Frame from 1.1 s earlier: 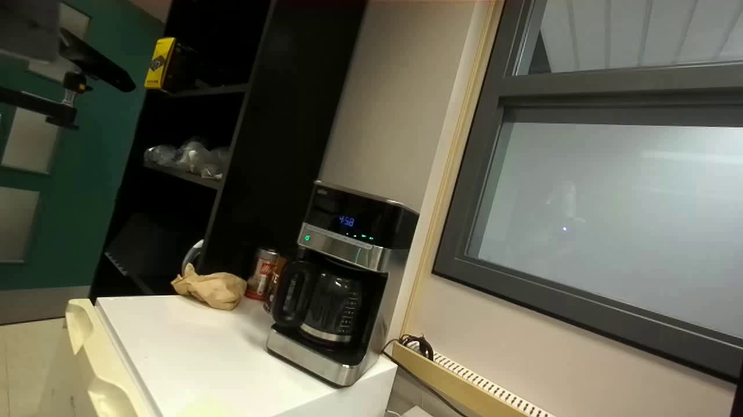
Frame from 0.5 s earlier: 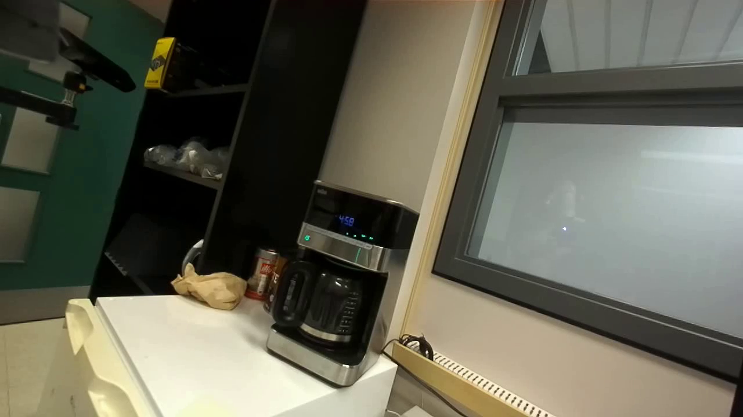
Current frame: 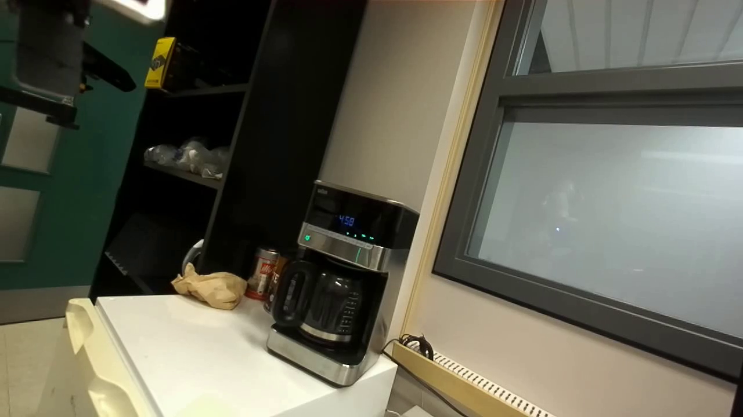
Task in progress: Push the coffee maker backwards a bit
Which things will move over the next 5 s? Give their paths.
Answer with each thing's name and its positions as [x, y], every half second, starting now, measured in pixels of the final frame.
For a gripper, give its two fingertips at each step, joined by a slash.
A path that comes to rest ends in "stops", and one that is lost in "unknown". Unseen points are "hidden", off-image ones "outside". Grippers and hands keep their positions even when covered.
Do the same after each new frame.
black two-finger gripper: [46, 95]/[145, 17] [154, 171]/[268, 139] [268, 219]/[331, 205] [331, 236]/[346, 231] [339, 240]/[350, 237] [347, 245]/[354, 244] [353, 248]/[358, 246] [357, 249]/[361, 247] [357, 250]/[362, 248] [346, 253]/[352, 250] [346, 245]/[352, 242]

